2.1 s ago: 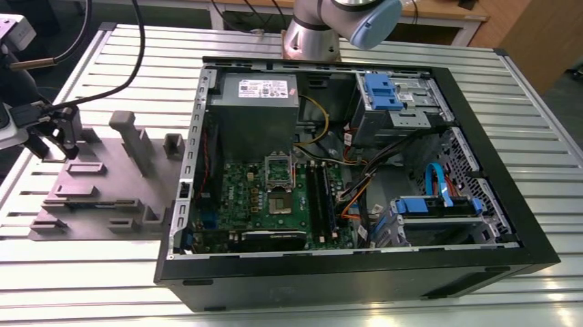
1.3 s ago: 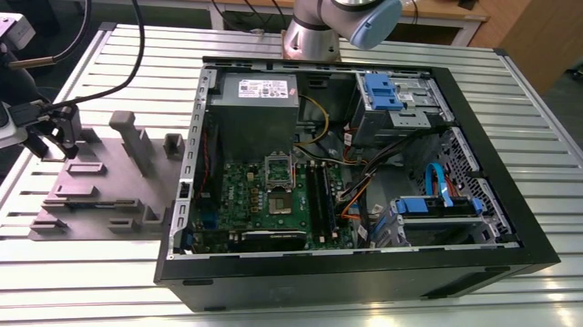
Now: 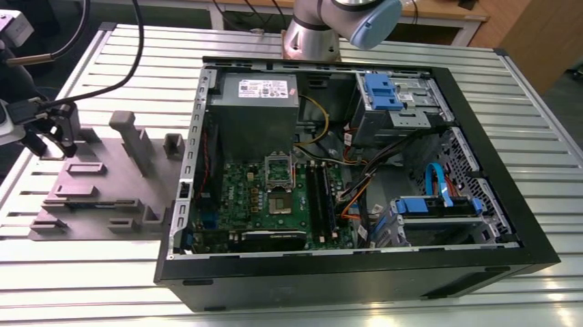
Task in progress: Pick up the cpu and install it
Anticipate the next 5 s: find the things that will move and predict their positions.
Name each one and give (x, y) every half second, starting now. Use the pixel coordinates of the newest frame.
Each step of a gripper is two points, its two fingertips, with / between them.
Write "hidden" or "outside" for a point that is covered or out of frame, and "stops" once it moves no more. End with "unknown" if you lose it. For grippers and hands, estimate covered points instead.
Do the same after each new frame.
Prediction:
silver square CPU chip: (55, 152) (54, 151) (53, 150) (53, 150) (51, 149) (51, 149) (51, 148) (50, 147) (48, 145) stops
gripper: (73, 161)/(48, 161) (72, 160)/(47, 160) (72, 160)/(46, 160) (72, 159)/(45, 159) (71, 158)/(44, 158) (70, 158)/(44, 157) (70, 157)/(44, 157) (69, 157)/(43, 156) (68, 155)/(41, 155) stops

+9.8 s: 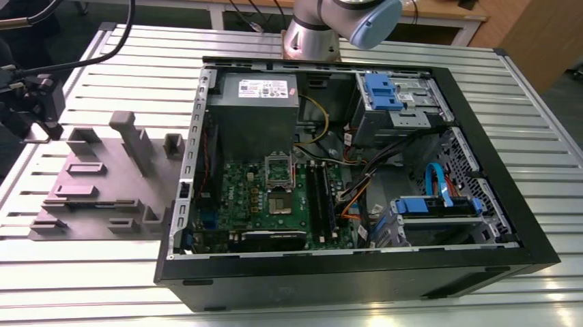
silver square CPU chip: (39, 135) (38, 134) (36, 132) (35, 131) (30, 126) (25, 120) (20, 115) (15, 110) stops
gripper: (59, 144)/(31, 144) (56, 142)/(28, 141) (56, 141)/(27, 141) (55, 140)/(26, 140) (51, 135)/(22, 135) (46, 130)/(17, 130) (42, 125)/(12, 125) (38, 120)/(7, 120) stops

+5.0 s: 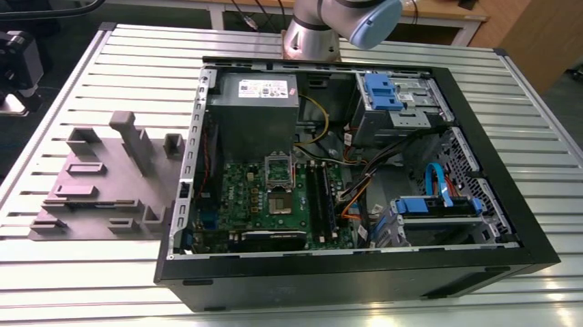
silver square CPU chip: (13, 106) (19, 106) (26, 106) (34, 106) (43, 106) (52, 107) (61, 107) (68, 107) (75, 107) (82, 108) (89, 108)
gripper: (37, 117)/(6, 117) (42, 118)/(11, 117) (50, 118)/(19, 117) (59, 118)/(28, 117) (67, 118)/(37, 117) (75, 118)/(44, 117) (83, 118)/(52, 117) (90, 118)/(59, 117) (96, 118)/(66, 117) (104, 118)/(73, 117) (111, 118)/(81, 117)

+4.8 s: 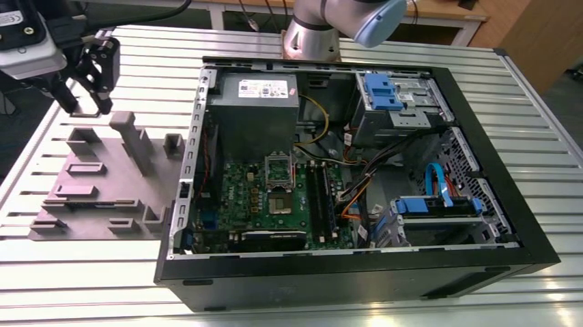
silver square CPU chip: (87, 108) (94, 108) (101, 108) (108, 108) (115, 109) (122, 109) (130, 109) (138, 109) (147, 110) (155, 110) (163, 110)
gripper: (108, 118)/(78, 117) (115, 118)/(85, 118) (122, 118)/(92, 118) (129, 118)/(99, 118) (136, 118)/(106, 118) (143, 118)/(113, 118) (149, 118)/(120, 118) (158, 118)/(128, 118) (167, 118)/(137, 118) (174, 119)/(145, 118) (183, 119)/(154, 118)

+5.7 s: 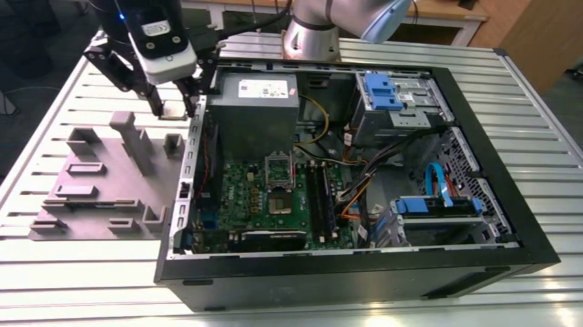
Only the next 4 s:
silver square CPU chip: (173, 110) (181, 111) (187, 111) (194, 111) (201, 111) (206, 111) (212, 111) (218, 112) (223, 112)
gripper: (193, 119)/(164, 118) (200, 119)/(171, 118) (206, 119)/(178, 119) (213, 119)/(184, 119) (219, 119)/(190, 119) (224, 119)/(196, 119) (230, 119)/(202, 119) (235, 119)/(207, 119) (240, 120)/(212, 119)

